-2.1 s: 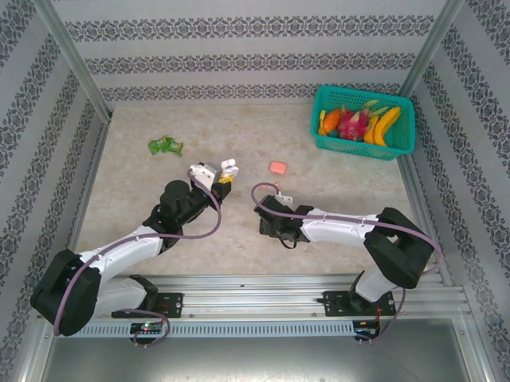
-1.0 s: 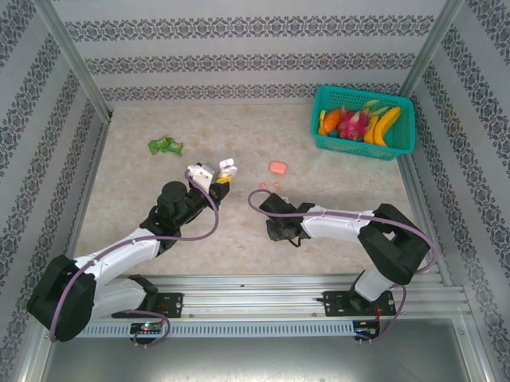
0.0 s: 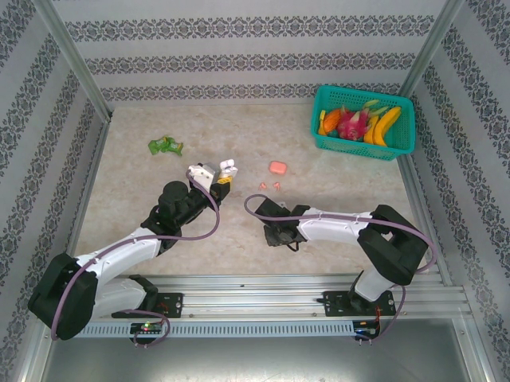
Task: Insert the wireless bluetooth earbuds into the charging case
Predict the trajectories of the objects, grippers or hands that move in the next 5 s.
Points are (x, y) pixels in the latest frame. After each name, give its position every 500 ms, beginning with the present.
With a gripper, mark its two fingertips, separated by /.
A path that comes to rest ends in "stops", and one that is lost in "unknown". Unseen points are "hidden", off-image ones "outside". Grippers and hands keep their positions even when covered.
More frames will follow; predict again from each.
white charging case: (229, 168) (229, 169) (235, 170) (249, 170) (258, 164) (262, 163) stops
white earbud: hidden hidden hidden (270, 164) (265, 158) (263, 157) (261, 159) (260, 159) (259, 159) hidden hidden
robot's left gripper: (227, 175)/(230, 177) (227, 175)/(231, 178) (229, 177)/(233, 180) (245, 179)/(248, 182) (261, 170)/(263, 174) (265, 170)/(267, 174) (265, 169)/(267, 173) (265, 169)/(267, 173) (265, 168)/(266, 172) stops
robot's right gripper: (273, 237)/(283, 235) (276, 235)/(281, 234) (276, 221)/(279, 221) (275, 172)/(279, 171) (266, 156)/(270, 155) (267, 152)/(270, 151) (266, 157)/(269, 156) (265, 155)/(268, 155) (263, 156)/(265, 155) (260, 163)/(262, 162) (256, 165)/(270, 160)

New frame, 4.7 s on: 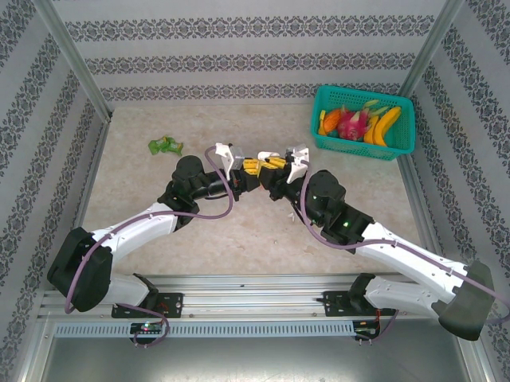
white charging case: (265, 161) (263, 163) (262, 164) (263, 165) (262, 165) (262, 167) (261, 168) (261, 168) (251, 168) (243, 169) (240, 170)
white earbud: hidden hidden (259, 165) (259, 166) (259, 167) (259, 168) (258, 169) hidden hidden (239, 173) (237, 174)
robot's left gripper: (265, 167)/(267, 171) (263, 165)/(265, 169) (262, 170)/(264, 174) (262, 171)/(264, 175) (262, 172)/(264, 175) (262, 173)/(264, 177) (261, 174)/(263, 178) (261, 174)/(263, 178) (253, 177)/(255, 181) (240, 174)/(243, 178) (238, 175)/(241, 179)
robot's right gripper: (260, 164)/(265, 162) (259, 161)/(277, 156) (274, 153)/(293, 153) (266, 171)/(285, 170) (269, 167)/(287, 166) (269, 161)/(284, 161) (262, 161)/(267, 162) (258, 163)/(263, 164) (280, 161)/(295, 163) (287, 199)/(305, 199) (284, 212)/(299, 209)

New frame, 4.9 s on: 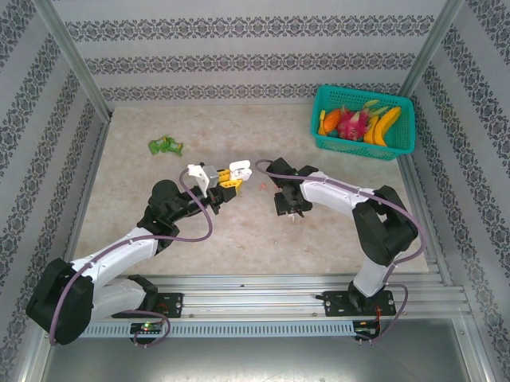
white charging case: (240, 170) (240, 170) (240, 170) (240, 170) (242, 169) (251, 168) (261, 164) (263, 159) (262, 155) stops
white earbud: (237, 174) (237, 174) (237, 174) (237, 174) (239, 173) (248, 171) (257, 167) (259, 162) (258, 158) stops
white earbud: (292, 216) hidden hidden hidden hidden hidden (279, 146) (275, 147) (269, 148) stops
robot's left gripper: (238, 175)/(241, 179) (238, 175)/(240, 179) (238, 175)/(240, 179) (238, 175)/(241, 179) (239, 174)/(242, 178) (249, 173)/(250, 177) (260, 170)/(262, 175) (261, 162)/(263, 166) stops
robot's right gripper: (284, 209)/(300, 207) (285, 216)/(298, 214) (286, 216)/(295, 214) (286, 216)/(293, 214) (290, 203)/(296, 203) (297, 155)/(304, 155) (283, 144)/(290, 141) (277, 145)/(283, 142) (271, 148)/(276, 145) (270, 148)/(275, 146) (268, 150)/(273, 147)

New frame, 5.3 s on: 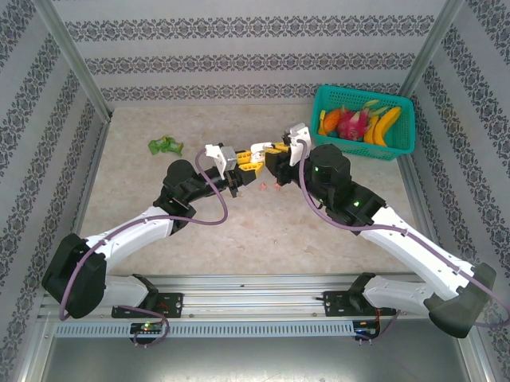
white charging case: (261, 154) (262, 154) (262, 154) (263, 155) (264, 158) (264, 160) (256, 155) (234, 154) (233, 170) (234, 175) (234, 175)
white earbud: (265, 151) hidden hidden (268, 157) (269, 160) (270, 163) hidden hidden hidden hidden hidden
robot's left gripper: (260, 158)/(262, 163) (260, 158)/(263, 163) (260, 158)/(263, 163) (261, 159)/(263, 163) (262, 164)/(264, 169) (264, 166)/(266, 171) (261, 162)/(264, 166) (232, 157)/(235, 158) (232, 175)/(235, 174) (225, 176)/(237, 171) (201, 150)/(222, 144)
robot's right gripper: (265, 151)/(271, 148) (262, 153)/(274, 148) (264, 153)/(279, 147) (280, 136)/(295, 133) (268, 119)/(280, 119) (262, 144)/(268, 143) (280, 152)/(289, 153) (296, 181)/(308, 185) (283, 169)/(300, 176) (272, 158)/(291, 165) (267, 155)/(289, 162)

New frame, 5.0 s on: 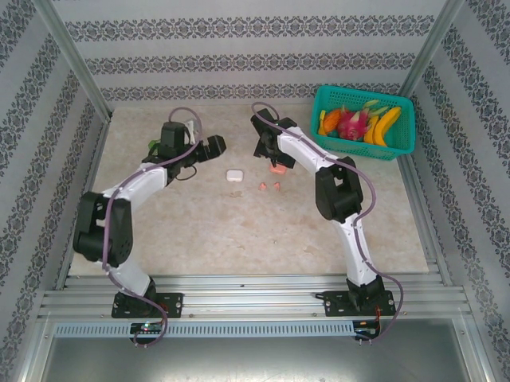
pink charging case: (277, 167) (277, 167) (277, 167) (276, 167) (277, 170) (276, 173) (267, 182) (260, 188) (254, 186) (250, 185) (250, 184)
robot's left gripper: (202, 151)/(223, 144) (168, 132)/(191, 121) (166, 129)/(190, 118) (165, 133)/(189, 122) (174, 148)/(194, 134) (192, 180)/(209, 167) (219, 191)/(233, 185) (235, 197)/(245, 192) (243, 195)/(251, 191) (246, 188)/(253, 186) (247, 186)/(251, 185)
robot's right gripper: (267, 154)/(289, 162) (271, 160)/(291, 168) (270, 163)/(288, 169) (271, 165)/(285, 169) (272, 168)/(286, 172) (271, 168)/(286, 174) (260, 183)/(272, 192) (257, 182)/(268, 193) (249, 177)/(259, 189) (244, 179)/(255, 191) (244, 179)/(255, 190)

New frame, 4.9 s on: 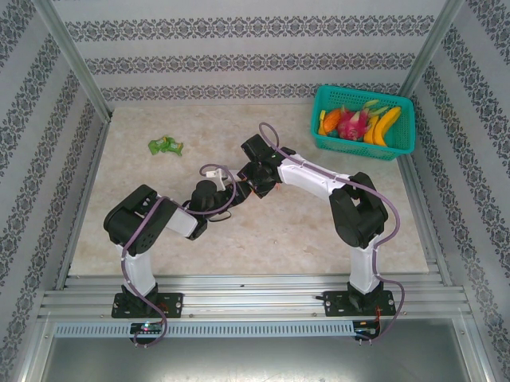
pink charging case: (250, 185) (250, 184) (250, 171) (252, 168) (253, 166) (255, 163) (255, 163) (256, 162) stops
robot's left gripper: (247, 187)/(252, 185) (248, 186)/(250, 184) (249, 172)/(251, 171) (256, 166)/(258, 166) (256, 166)/(257, 166) (255, 164)/(256, 164) (255, 164)/(257, 165) (254, 163)/(255, 163) stops
robot's right gripper: (244, 179)/(255, 191) (243, 177)/(256, 190) (271, 154)/(286, 168) (260, 168)/(274, 170) (279, 166)/(290, 170) (265, 166)/(275, 169) (260, 168)/(269, 170) (266, 164)/(275, 167) (271, 163)/(279, 166) (262, 164)/(268, 167) (261, 159)/(267, 163)

